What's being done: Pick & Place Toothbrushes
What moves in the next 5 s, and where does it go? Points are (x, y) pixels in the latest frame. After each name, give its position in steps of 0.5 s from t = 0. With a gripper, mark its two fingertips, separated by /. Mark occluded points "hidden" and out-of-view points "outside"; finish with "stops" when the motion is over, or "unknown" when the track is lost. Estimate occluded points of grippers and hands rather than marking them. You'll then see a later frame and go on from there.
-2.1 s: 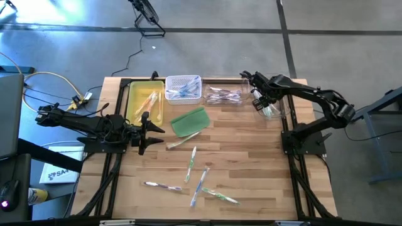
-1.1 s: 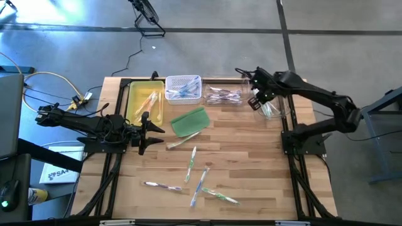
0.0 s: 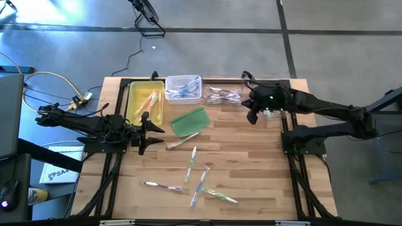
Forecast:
robot's left gripper: (165, 133)/(164, 141) (165, 133)/(164, 141) (165, 132)/(164, 140) (164, 130)/(164, 138) (163, 134)/(162, 143) (163, 133)/(162, 143) (164, 122)/(165, 131) (170, 122)/(171, 131) (176, 129)/(177, 137) (175, 137)/(175, 145) (175, 139)/(175, 147)
robot's right gripper: (241, 104)/(241, 104) (240, 113)/(240, 113) (238, 122)/(238, 122) (238, 129)/(238, 129) (240, 136)/(240, 136) stops

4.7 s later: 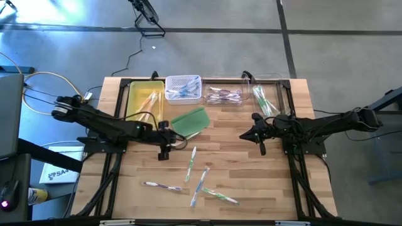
green and white wrapped toothbrush: (183, 140) (183, 140) (183, 140) (185, 143) (189, 146) (197, 140) (209, 131) (216, 120) (219, 112) stops
robot's left gripper: (175, 138)/(175, 146) (174, 140)/(175, 147) (177, 144)/(178, 151) (179, 147)/(179, 150) (184, 151)/(184, 151) (190, 142)/(190, 142) (202, 134)/(202, 134) (213, 117)/(213, 117) (216, 113)/(216, 113) stops
robot's right gripper: (239, 137)/(239, 137) (239, 137)/(239, 137) (239, 137)/(239, 137) (240, 136)/(240, 136) (240, 137)/(240, 137) (240, 138)/(240, 138) (239, 136)/(239, 136) (240, 121)/(240, 121) (238, 120)/(240, 111) (228, 115)/(230, 107) (224, 115)/(225, 108)

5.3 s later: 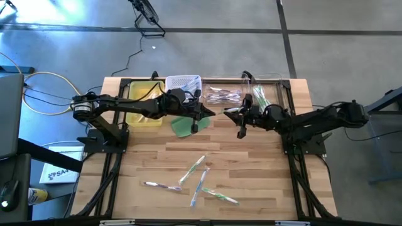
green and white wrapped toothbrush: (222, 112) (222, 112) (222, 111) (230, 102) (243, 102) (256, 101) (260, 100) stops
robot's left gripper: (215, 114)/(215, 114) (215, 114)/(215, 114) (215, 110)/(215, 114) (207, 98)/(207, 105) (205, 99)/(205, 106) stops
robot's right gripper: (224, 112)/(225, 110) (225, 110)/(225, 108) (224, 109)/(225, 108) (234, 101)/(235, 100) (258, 91)/(259, 90) (267, 95)/(268, 95) (262, 99)/(263, 98) (262, 101)/(265, 100) (257, 100)/(265, 99) (249, 99)/(250, 98) (244, 103)/(244, 103)

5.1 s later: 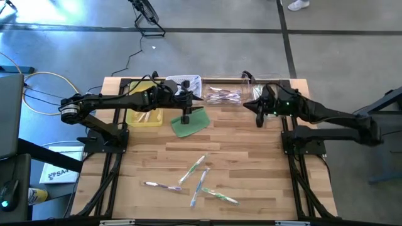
robot's left gripper: (203, 101)/(203, 107) (199, 106)/(199, 106) (197, 107)/(197, 107) (190, 113)/(190, 113) (190, 113)/(190, 113) (190, 114)/(190, 114) (190, 114)/(190, 114) (190, 114)/(190, 114) (190, 118)/(190, 118) (190, 124)/(190, 124) (190, 125)/(190, 125)
robot's right gripper: (243, 104)/(243, 104) (243, 112)/(243, 111) (242, 118)/(242, 118) (243, 119)/(243, 119) (242, 119)/(242, 119) (242, 119)/(242, 119) (242, 119)/(242, 119) (242, 119)/(242, 119) (242, 119)/(242, 119) (242, 121)/(242, 121) (242, 122)/(242, 122)

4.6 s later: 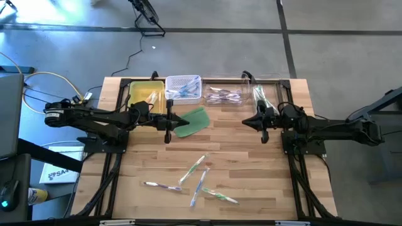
robot's left gripper: (190, 124)/(190, 124) (190, 125)/(190, 125) (194, 127)/(194, 127) (191, 138)/(191, 138) (193, 151)/(193, 151) (190, 167)/(190, 167) (190, 166)/(191, 173) (191, 171)/(193, 178) (190, 171)/(192, 177) (197, 162)/(198, 169) (188, 162)/(191, 169)

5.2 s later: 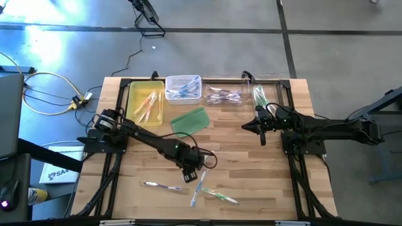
green and white wrapped toothbrush: (198, 164) (198, 165) (199, 165) (199, 165) (198, 165) (197, 166) (197, 166) (197, 156) (201, 140) (208, 129) (217, 122)
robot's left gripper: (188, 163)/(191, 169) (191, 166)/(193, 172) (191, 166)/(193, 173) (191, 166)/(193, 172) (192, 165)/(193, 166) (192, 165)/(192, 165) (192, 165)/(192, 165) (196, 156)/(196, 156) (205, 137)/(205, 137) (215, 128)/(215, 128) (220, 118)/(220, 119)

